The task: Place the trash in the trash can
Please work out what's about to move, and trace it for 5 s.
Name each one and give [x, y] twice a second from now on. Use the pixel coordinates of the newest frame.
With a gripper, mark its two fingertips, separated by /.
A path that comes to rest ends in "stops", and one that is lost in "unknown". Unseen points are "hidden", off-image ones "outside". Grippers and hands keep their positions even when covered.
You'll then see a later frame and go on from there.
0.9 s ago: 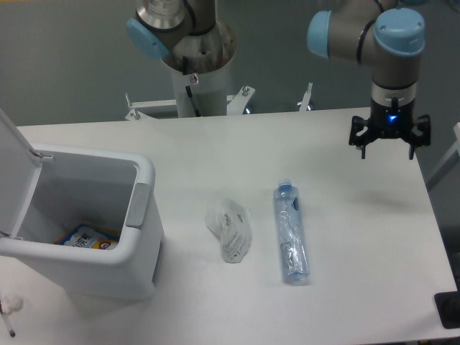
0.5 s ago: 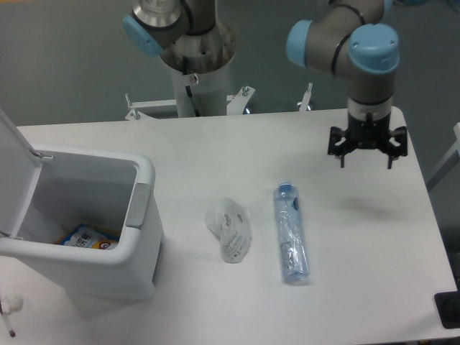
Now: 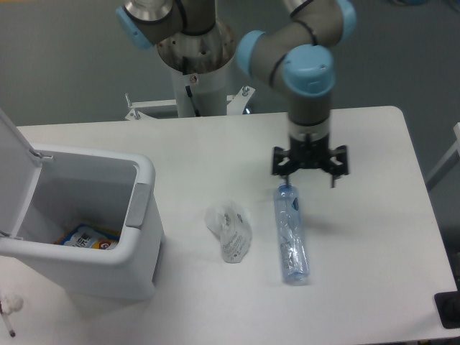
crumpled clear plastic wrapper: [230, 230] [230, 230] [227, 237] [235, 240] [235, 234] [161, 197] [103, 188] [94, 216] [95, 231] stops
gripper: [333, 183]/[292, 183] [251, 210]/[215, 200] [221, 224]/[221, 224] [255, 223]/[255, 223] [244, 212]/[244, 212] [183, 168]/[183, 168] [120, 160]/[99, 155] [141, 166]/[85, 150] [304, 187]/[255, 187] [332, 239]/[290, 241] [314, 257]/[275, 257]

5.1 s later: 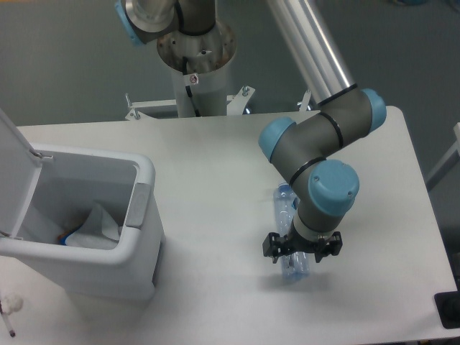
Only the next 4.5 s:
clear blue plastic bottle: [291, 233] [291, 233] [291, 233] [289, 237] [251, 239] [157, 215] [64, 190] [71, 220] [94, 237] [90, 237]
gripper: [314, 258]/[275, 258] [315, 268]/[277, 268] [301, 269]/[282, 269] [306, 274]/[283, 274] [279, 275]/[250, 271] [181, 231]/[144, 214] [42, 204]/[5, 179] [48, 206]/outside [103, 206]/[42, 169] [324, 205]/[268, 196]

